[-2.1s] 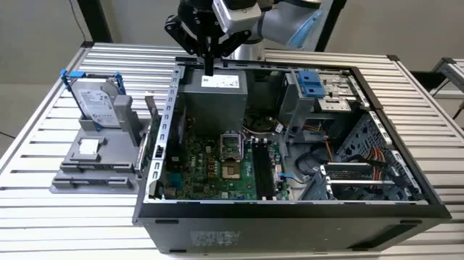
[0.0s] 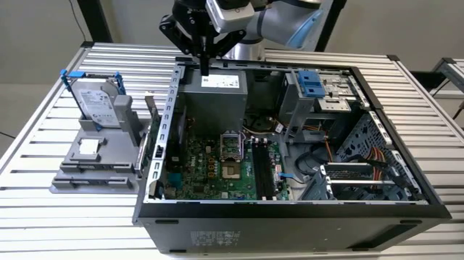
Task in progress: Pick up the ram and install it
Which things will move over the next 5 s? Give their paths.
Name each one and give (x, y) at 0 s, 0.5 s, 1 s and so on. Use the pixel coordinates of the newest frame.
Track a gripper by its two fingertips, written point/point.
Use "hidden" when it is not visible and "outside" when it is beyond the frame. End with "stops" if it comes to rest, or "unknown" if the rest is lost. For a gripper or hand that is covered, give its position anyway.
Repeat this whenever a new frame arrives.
gripper: (205, 72)/(205, 72) (204, 72)/(204, 72) (202, 72)/(202, 72) (199, 72)/(199, 72) (196, 72)/(196, 72) (194, 72)/(194, 72) (192, 72)/(192, 72) (190, 72)/(190, 72) (188, 72)/(188, 72) (186, 72)/(186, 72) (184, 71)/(184, 71)

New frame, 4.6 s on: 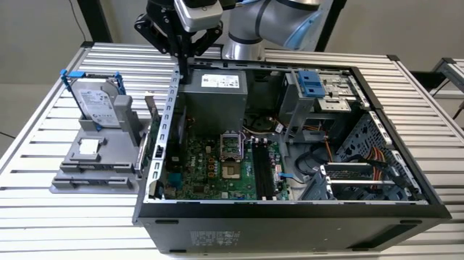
gripper: (185, 72)/(185, 72) (183, 71)/(183, 71) (181, 71)/(181, 71) (179, 71)/(179, 71) (177, 71)/(177, 71) (175, 71)/(175, 71) (173, 71)/(173, 71) (171, 71)/(171, 71) (169, 71)/(169, 71) (166, 71)/(166, 71) (162, 71)/(162, 71)

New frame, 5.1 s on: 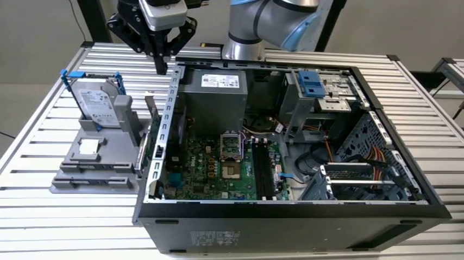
gripper: (161, 71)/(161, 71) (157, 71)/(157, 71) (154, 71)/(154, 71) (152, 71)/(152, 71) (149, 71)/(149, 71) (146, 71)/(146, 71) (143, 70)/(143, 70) (140, 70)/(140, 70) (138, 70)/(138, 70) (135, 70)/(135, 70) (132, 70)/(132, 70)

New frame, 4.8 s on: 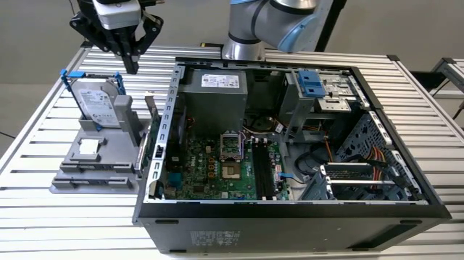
gripper: (133, 70)/(133, 70) (130, 70)/(130, 70) (128, 70)/(128, 70) (125, 70)/(125, 70) (122, 70)/(122, 70) (119, 70)/(119, 70) (116, 70)/(116, 70) (113, 70)/(113, 70) (110, 70)/(110, 70) (107, 69)/(107, 69) (104, 69)/(104, 69)

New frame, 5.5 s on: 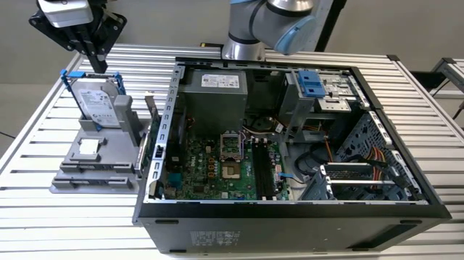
gripper: (102, 69)/(102, 69) (100, 69)/(100, 69) (98, 69)/(98, 69) (96, 69)/(96, 69) (95, 69)/(95, 69) (93, 69)/(93, 69) (90, 69)/(90, 69) (88, 69)/(88, 69) stops

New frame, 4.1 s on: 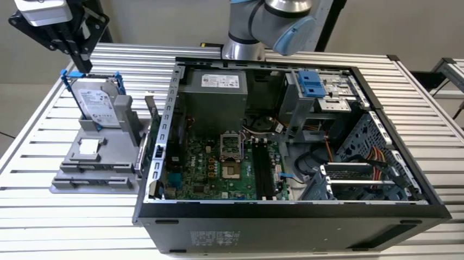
gripper: (87, 69)/(87, 69) (86, 69)/(86, 69) (85, 69)/(85, 69) (83, 69)/(83, 69) (80, 69)/(80, 69) (78, 69)/(78, 69) (77, 69)/(77, 69) (76, 69)/(76, 69) (76, 70)/(76, 70) (75, 72)/(75, 72) (74, 73)/(74, 73)

